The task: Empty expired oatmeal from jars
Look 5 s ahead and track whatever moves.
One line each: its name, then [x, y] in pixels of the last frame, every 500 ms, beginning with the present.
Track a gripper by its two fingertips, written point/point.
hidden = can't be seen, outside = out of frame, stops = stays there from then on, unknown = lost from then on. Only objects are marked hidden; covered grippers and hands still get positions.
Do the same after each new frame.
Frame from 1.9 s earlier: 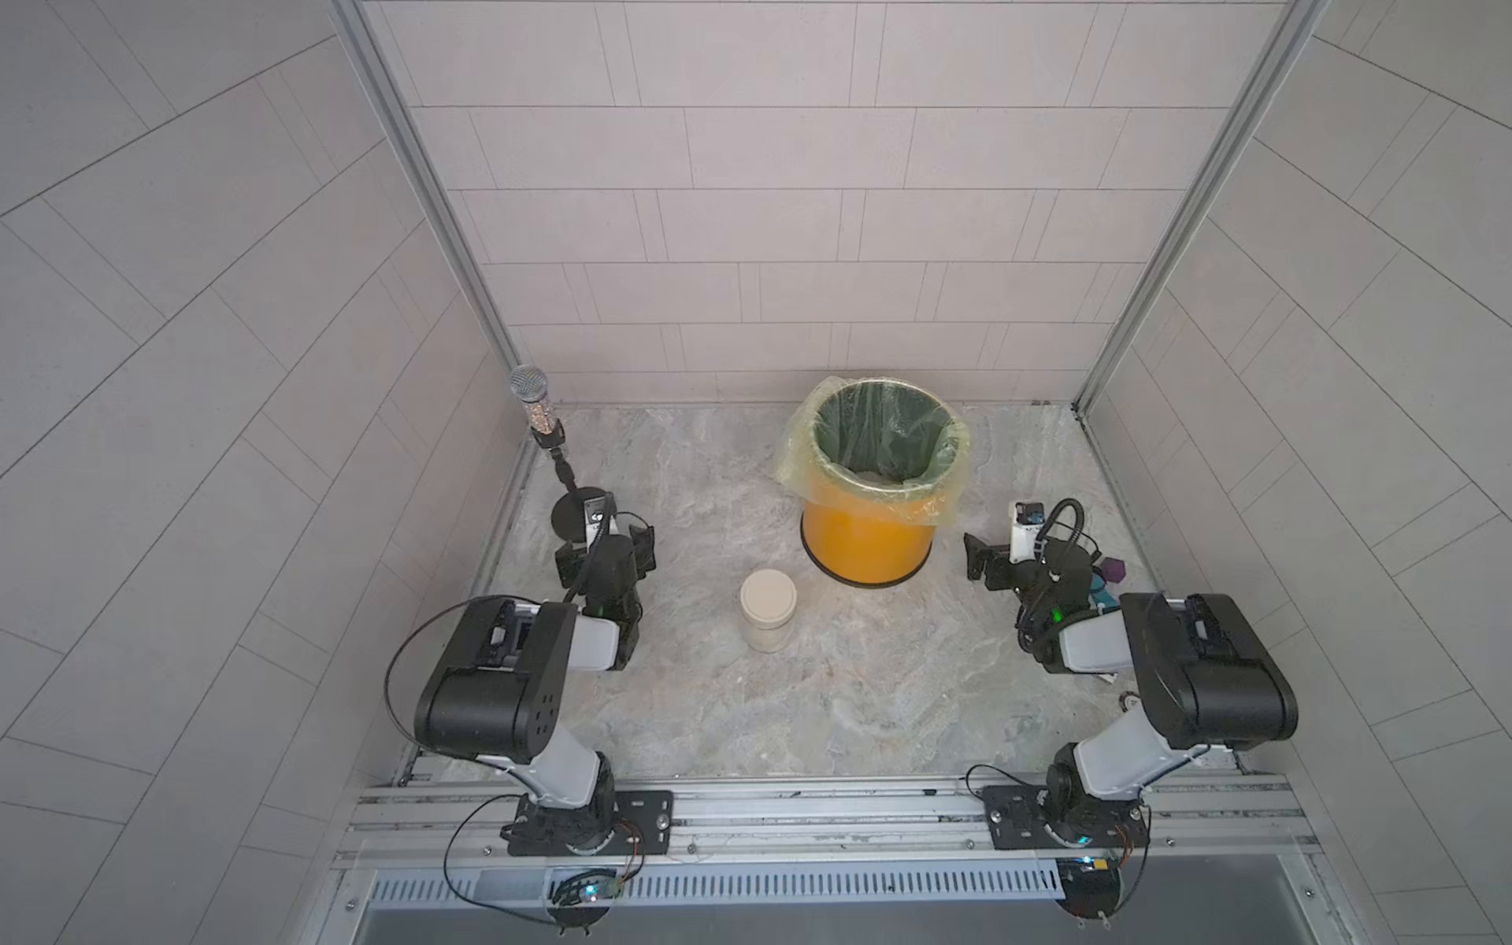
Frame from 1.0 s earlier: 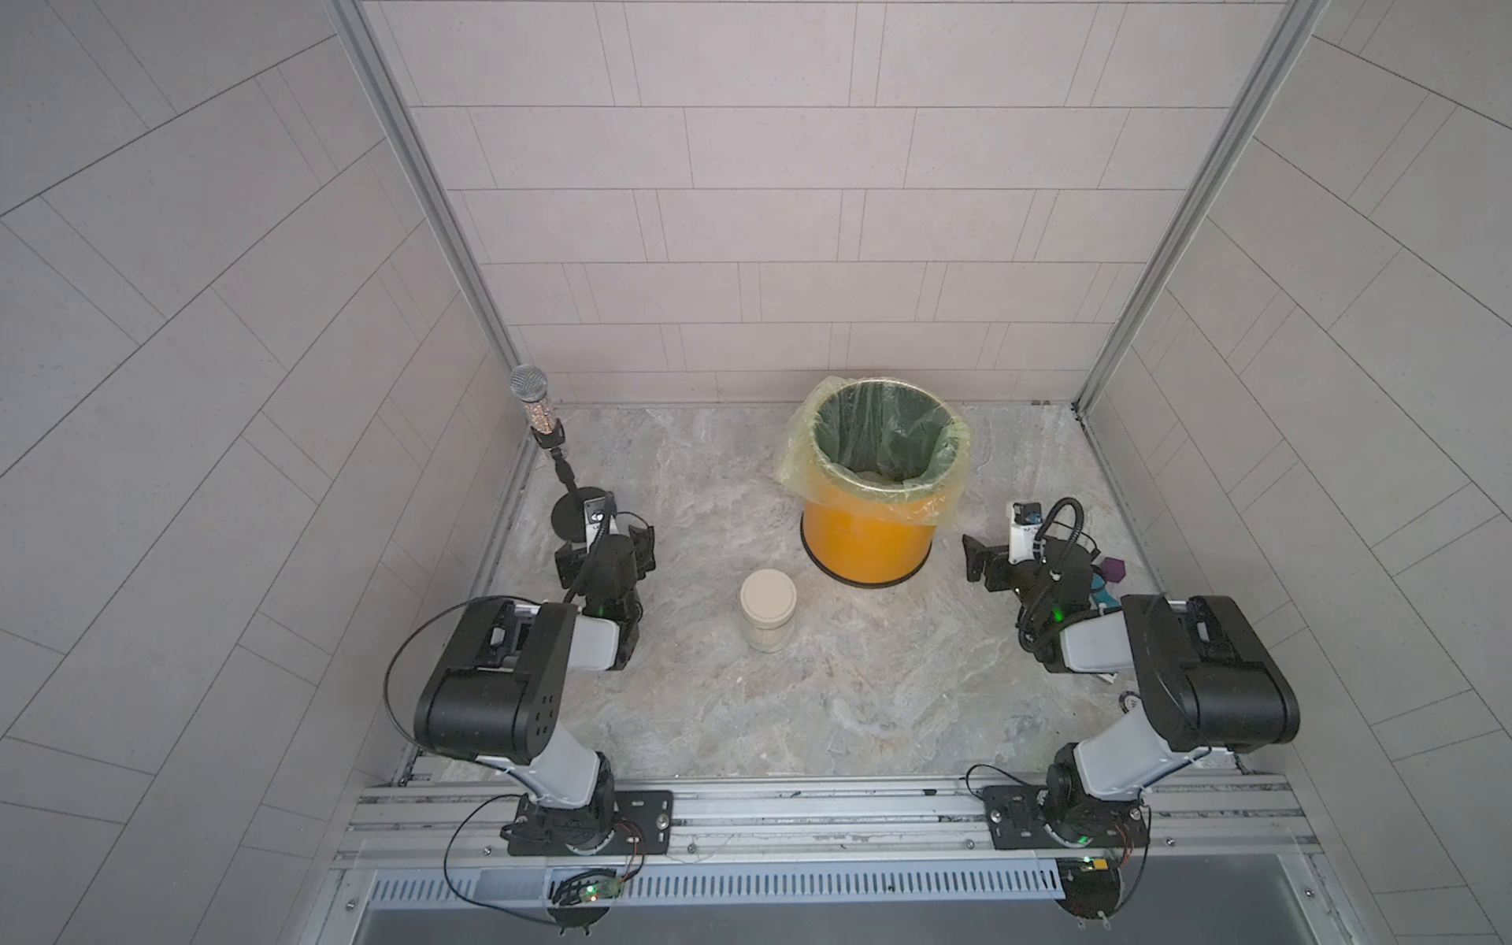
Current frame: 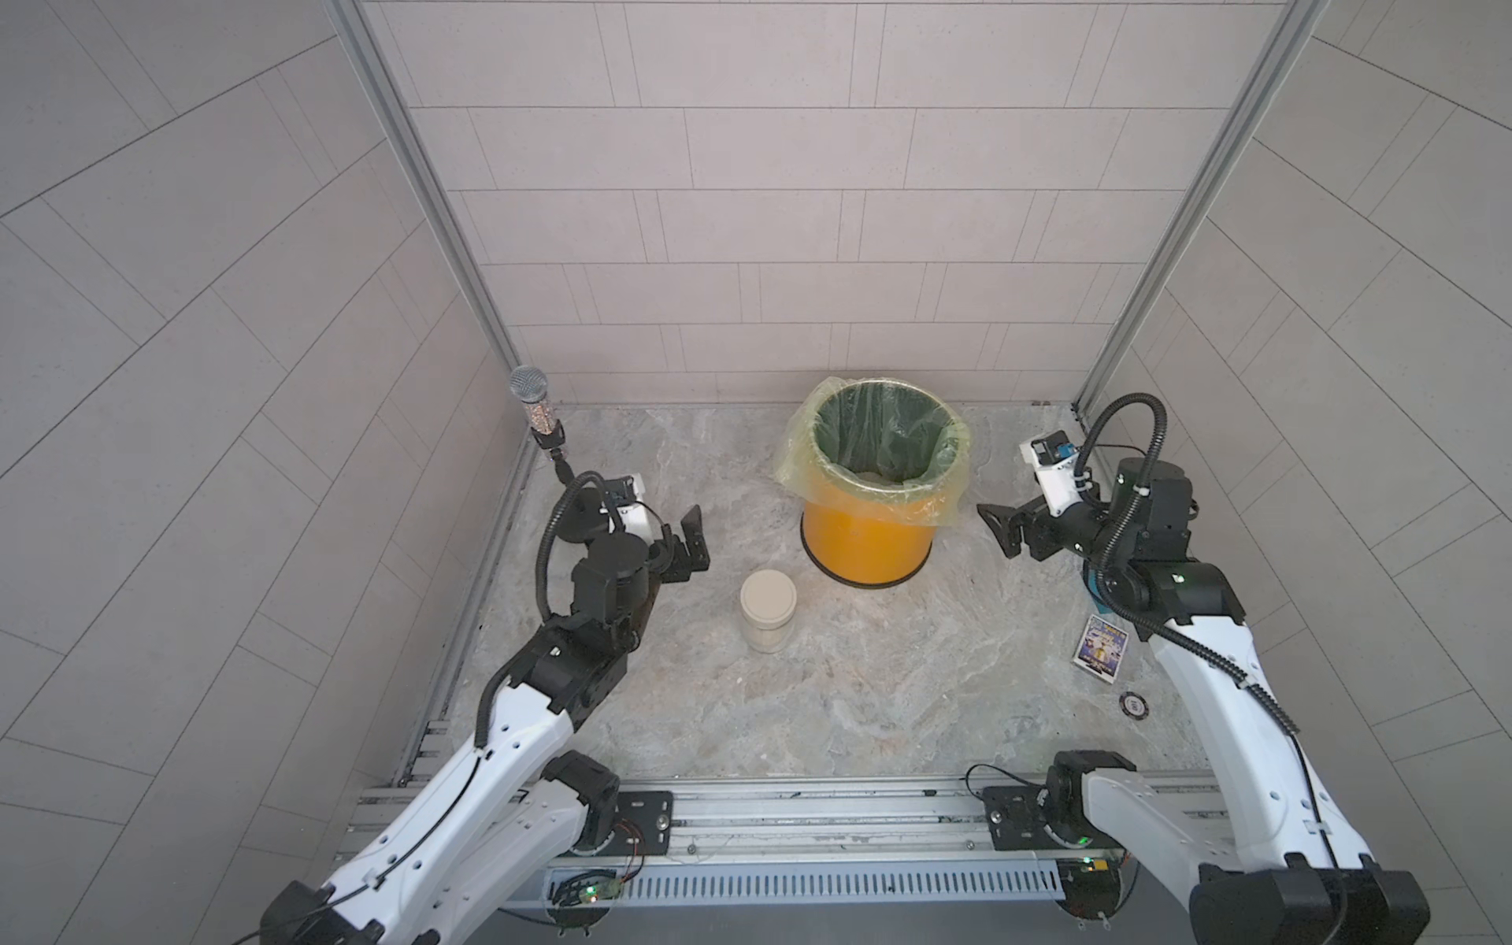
left gripper: [614, 498]/[697, 503] [650, 569]/[725, 579] [654, 591]/[731, 601] [658, 612]/[736, 624] [651, 621]/[729, 635] [646, 624]/[723, 636] [645, 624]/[723, 636] [643, 625]/[721, 637] [643, 626]/[721, 638] [654, 626]/[730, 641] [703, 622]/[771, 648]
right gripper: [976, 503]/[1016, 522] [971, 546]/[1021, 560] [899, 585]/[941, 579] [827, 625]/[862, 599] [780, 632]/[808, 595] [756, 629]/[780, 587] [749, 623]/[775, 581] [749, 620]/[775, 578] [750, 619]/[775, 576] [751, 619]/[775, 576] [763, 617]/[786, 573]

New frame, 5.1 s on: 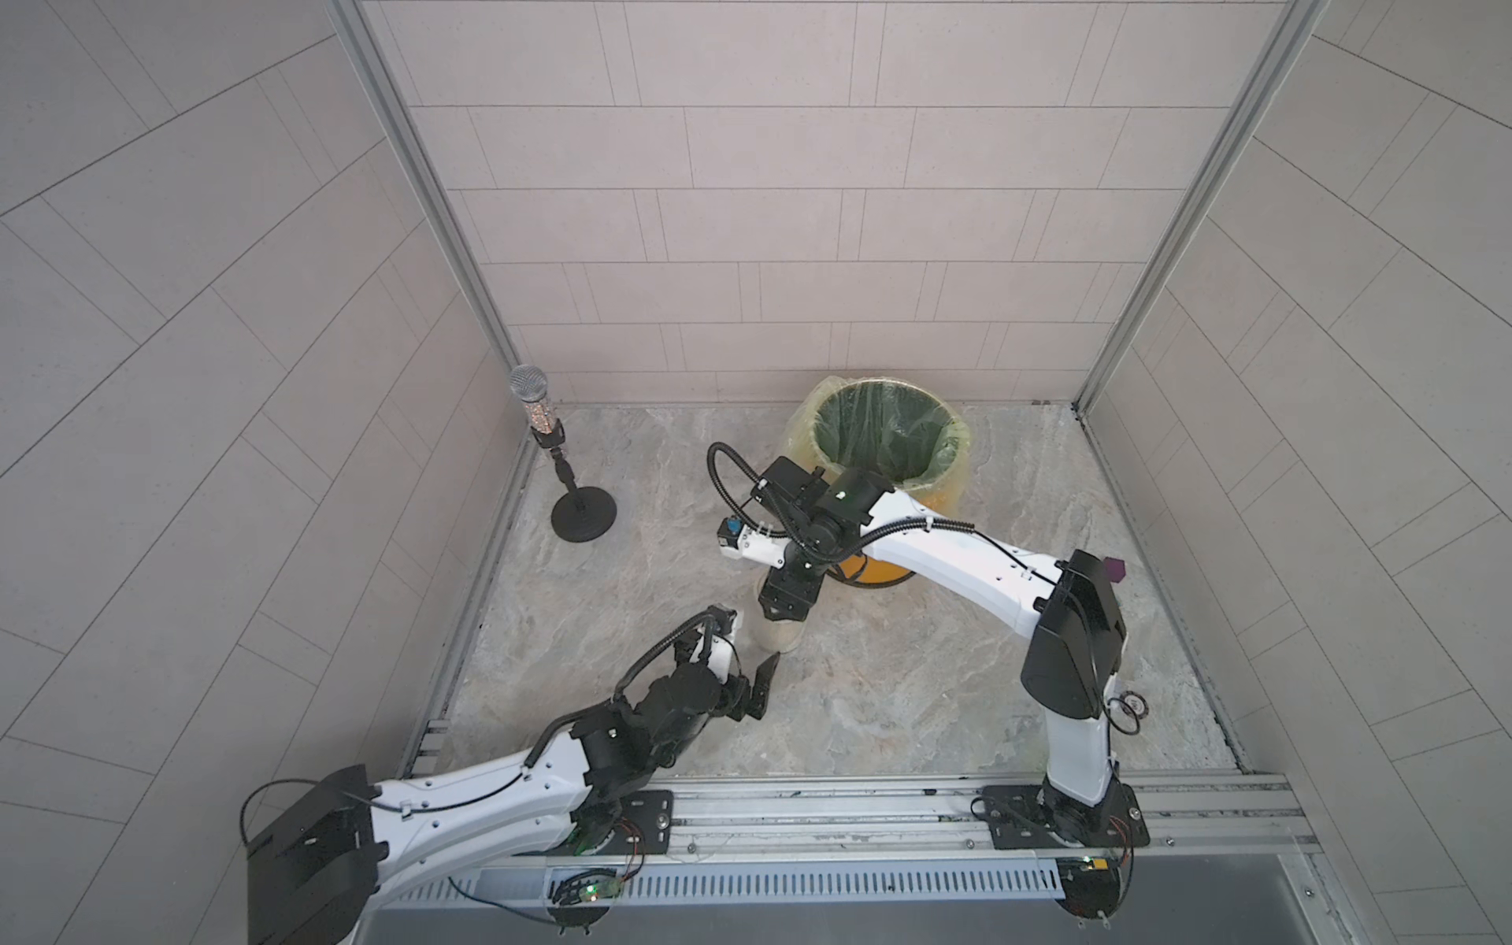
left gripper: [714, 621]/[780, 650] [749, 617]/[810, 647] [754, 610]/[815, 637] [759, 603]/[820, 628] [761, 601]/[821, 625] [761, 603]/[820, 628] [760, 607]/[818, 635] [754, 607]/[809, 633] stops
right gripper: [765, 617]/[789, 572] [777, 605]/[810, 565] [779, 603]/[814, 563] [781, 601]/[818, 561] [783, 601]/[820, 560] [786, 604]/[817, 560] [792, 609]/[803, 560] [796, 607]/[789, 558] [779, 601]/[796, 556] stops

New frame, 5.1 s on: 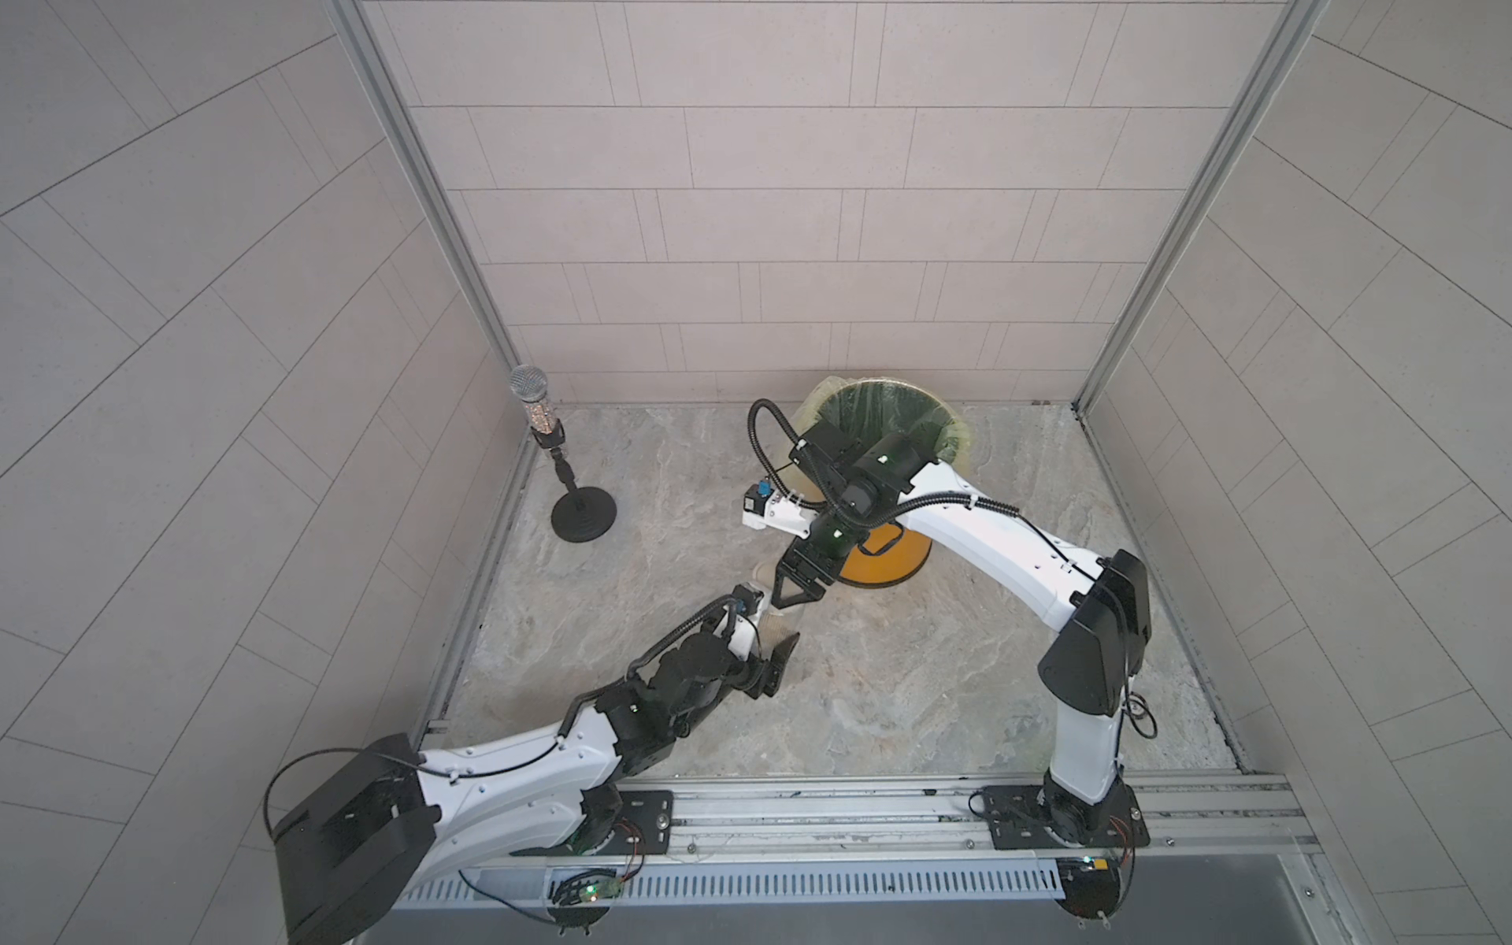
beige jar lid: [787, 579] [778, 583] [768, 577] [772, 570] [782, 572] [784, 572] [783, 575] [789, 583] [801, 589] [828, 582] [877, 565]
right gripper: [772, 605]/[798, 558] [773, 610]/[788, 558] [786, 613]/[770, 548] [780, 607]/[777, 545] [768, 596]/[794, 550] [770, 598]/[796, 551] [772, 602]/[793, 553] [791, 613]/[787, 558] [814, 620]/[790, 563] [840, 614]/[819, 556] [883, 598]/[874, 539]

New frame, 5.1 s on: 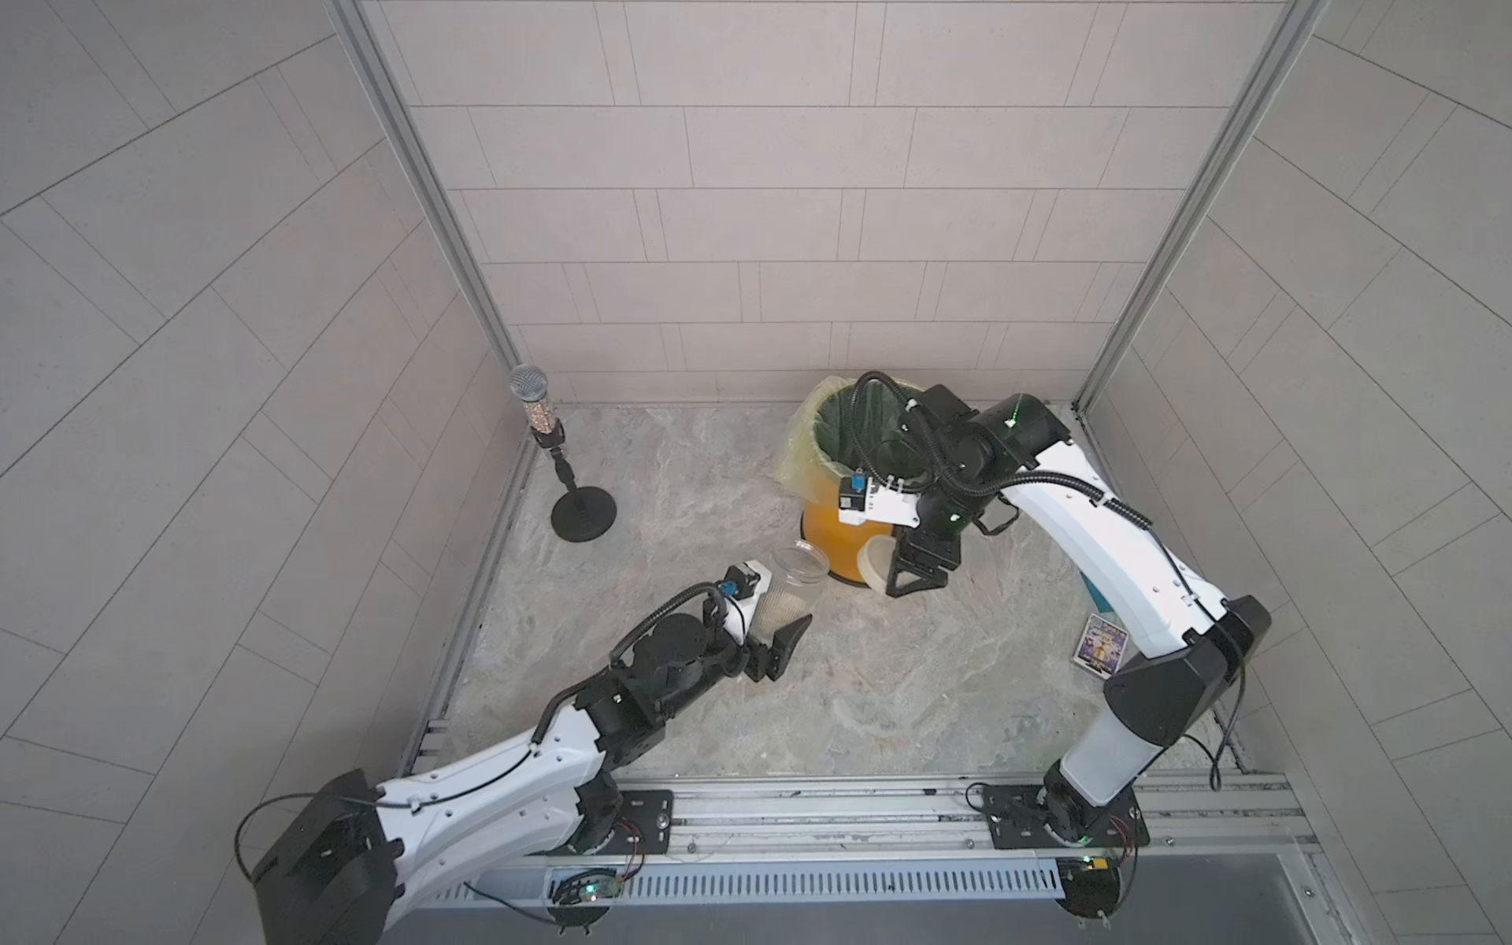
clear oatmeal jar: [789, 584] [800, 580] [804, 578] [806, 577] [808, 581] [813, 593] [819, 605] [823, 612] [827, 615] [836, 619] [847, 623]
beige jar lid: [884, 562] [965, 589] [991, 608] [999, 623] stops
left gripper: [756, 588]/[813, 614] [766, 584]/[822, 611] [771, 583]/[826, 609] [772, 581]/[829, 607] [775, 585]/[831, 611] [780, 598]/[837, 625] [786, 610]/[843, 638] [790, 615]/[846, 645] [794, 617]/[849, 648] [805, 618]/[859, 651] [814, 616]/[870, 651]
right gripper: [888, 595]/[881, 536] [955, 613]/[969, 566] [977, 628]/[998, 586] [987, 642]/[1006, 601] [992, 564]/[1035, 576] [940, 550]/[1000, 562] [878, 578]/[931, 574] [853, 590]/[896, 579] [850, 589]/[888, 580] [855, 590]/[888, 585] [859, 592]/[888, 592]

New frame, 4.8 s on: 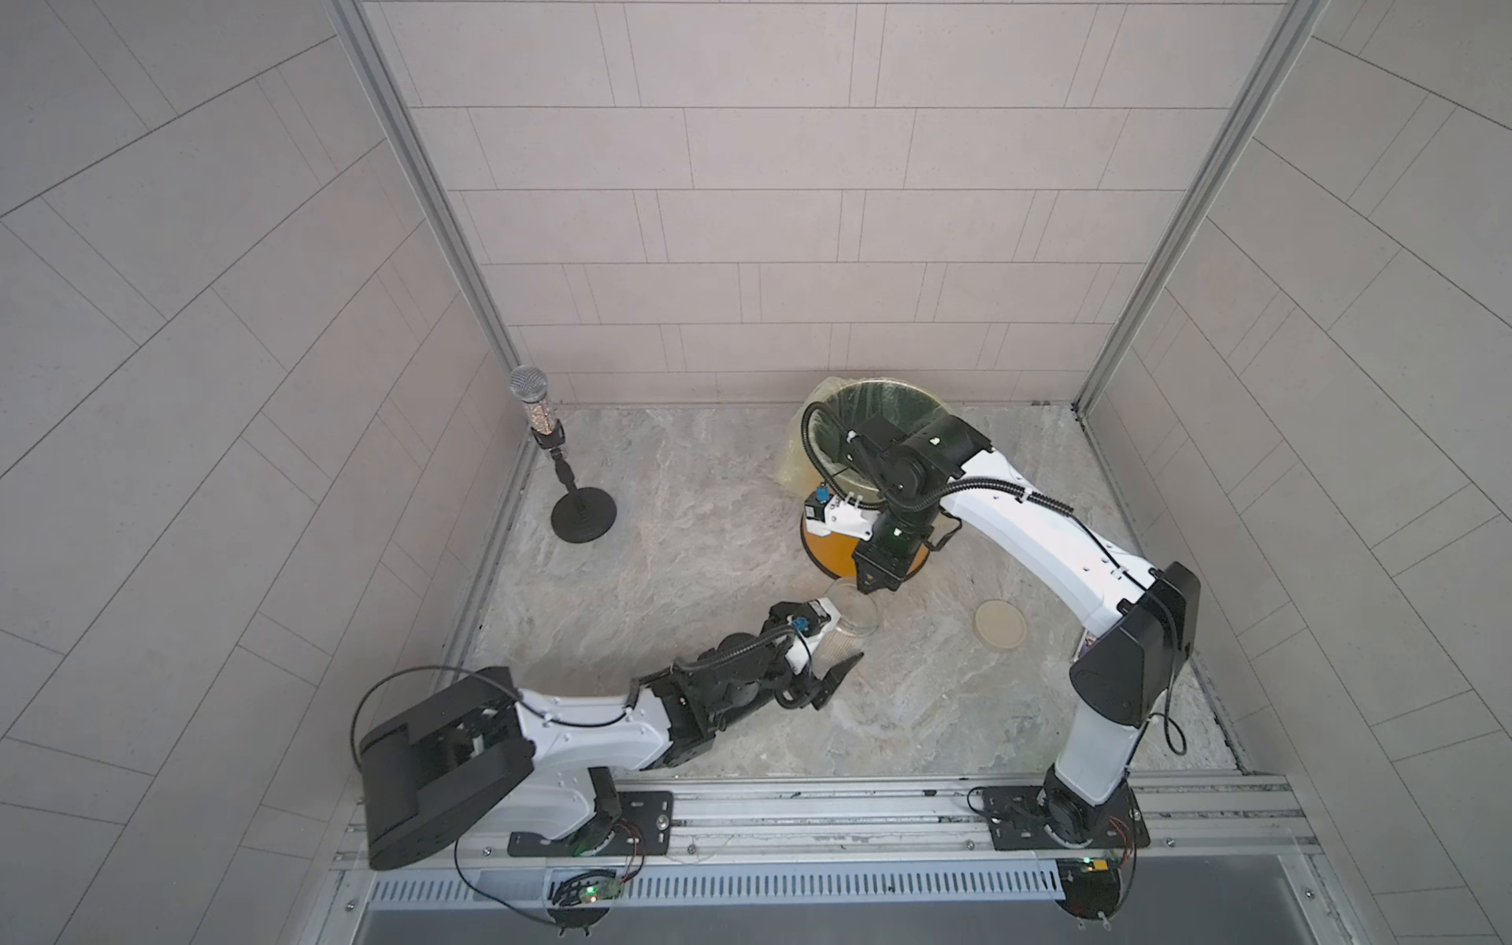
left gripper: [810, 619]/[865, 652] [817, 612]/[875, 647] [817, 601]/[882, 632] [814, 591]/[880, 622] [801, 580]/[862, 612] [781, 566]/[841, 597] [806, 564]/[850, 595] [834, 569]/[841, 610] [841, 574]/[843, 614] stops
right gripper: [858, 591]/[888, 588] [858, 592]/[886, 595] [846, 587]/[877, 595] [843, 584]/[876, 594] [833, 587]/[864, 605] [862, 599]/[901, 608] [914, 649]/[967, 673] [919, 666]/[971, 695] [914, 657]/[966, 685] stops

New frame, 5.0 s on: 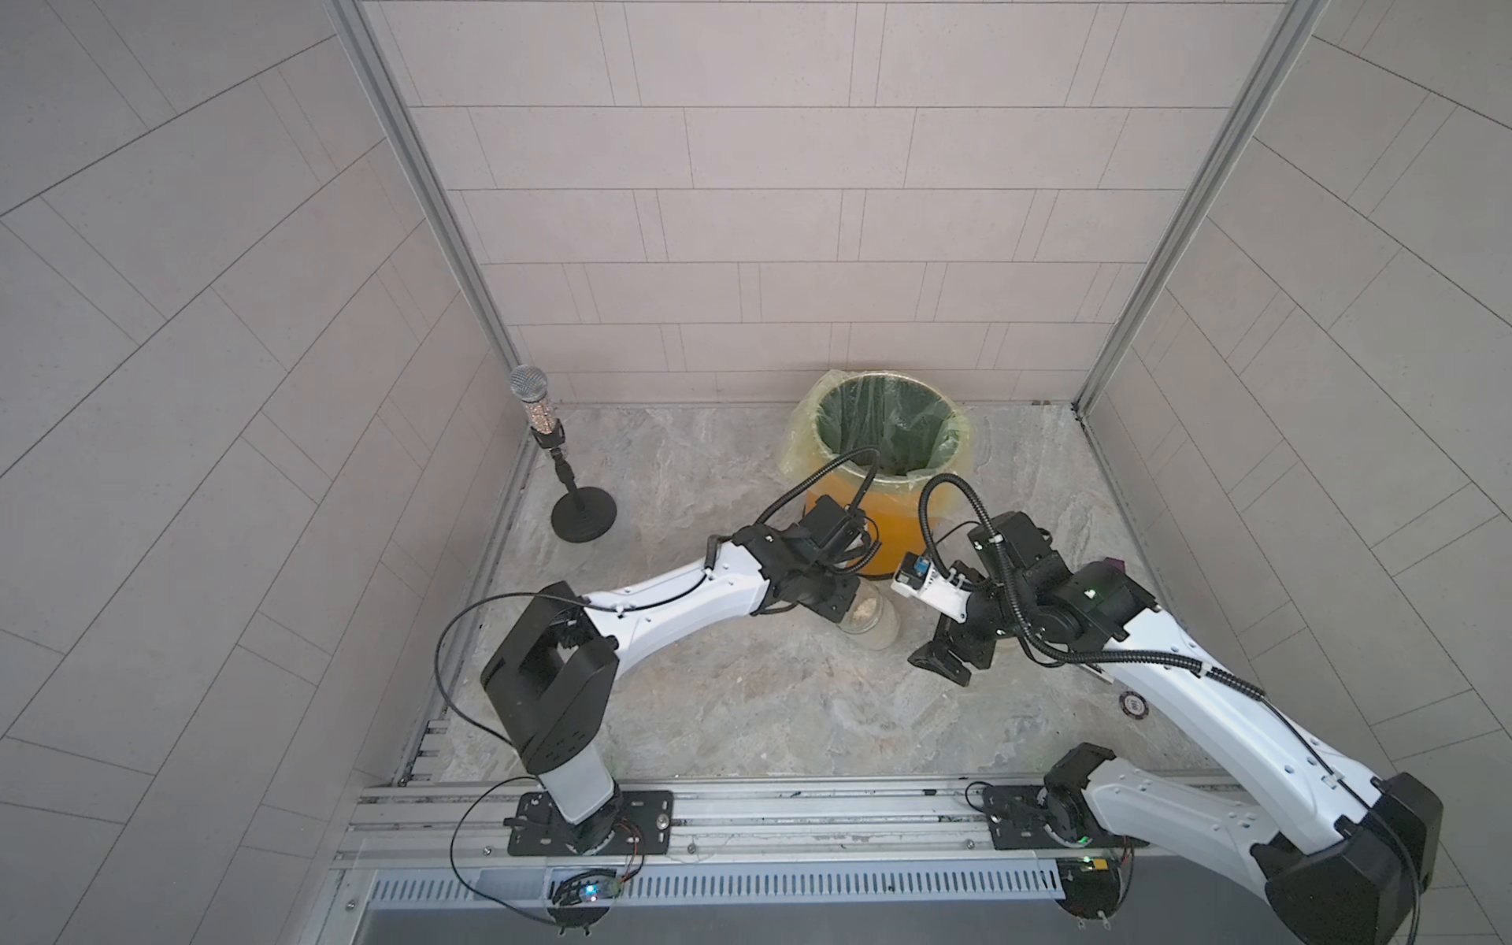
clear oatmeal jar: [867, 617] [875, 614] [882, 606] [887, 597] [891, 590] [892, 589] [901, 579] [909, 565] [921, 528] [924, 463] [926, 423]
left gripper: [850, 576]/[848, 614] [853, 578]/[853, 616] [853, 573]/[858, 601] [854, 565]/[864, 586] [855, 557]/[872, 574] [855, 556]/[872, 572] [856, 540]/[878, 559] [859, 518]/[891, 531] [839, 466]/[878, 480] [819, 444]/[861, 460] [805, 454]/[854, 467]
right gripper: [907, 659]/[961, 685] [899, 667]/[926, 636] [887, 645]/[920, 606] [883, 627]/[917, 584] [889, 619]/[917, 576] [890, 619]/[918, 575] [896, 610]/[927, 565] [903, 597]/[935, 551] [917, 566]/[947, 516] [926, 502]/[950, 452] [938, 463]/[944, 407]

